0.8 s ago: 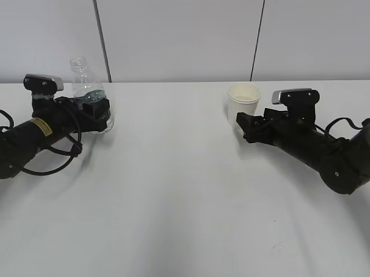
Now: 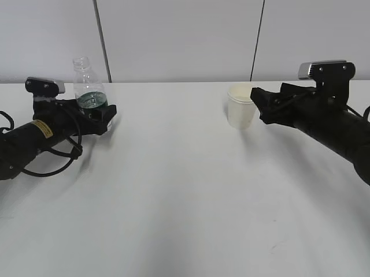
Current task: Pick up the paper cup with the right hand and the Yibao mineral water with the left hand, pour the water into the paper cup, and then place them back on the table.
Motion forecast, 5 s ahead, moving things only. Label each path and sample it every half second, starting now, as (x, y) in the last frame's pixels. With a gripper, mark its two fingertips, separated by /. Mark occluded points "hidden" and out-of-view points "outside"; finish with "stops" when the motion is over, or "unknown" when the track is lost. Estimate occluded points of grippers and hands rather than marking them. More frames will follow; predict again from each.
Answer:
robot's left gripper: (92, 104)/(112, 109) (87, 82)/(109, 88) (75, 48)/(99, 56) (50, 13)/(77, 17) (12, 18)/(43, 18) outside/(27, 30) outside/(17, 36) outside/(23, 71) outside outside outside
robot's right gripper: (255, 94)/(281, 90) (258, 84)/(284, 80) (265, 63)/(293, 59) (280, 26)/(311, 22) outside outside (345, 32)/outside (342, 46)/outside (369, 67)/outside outside outside

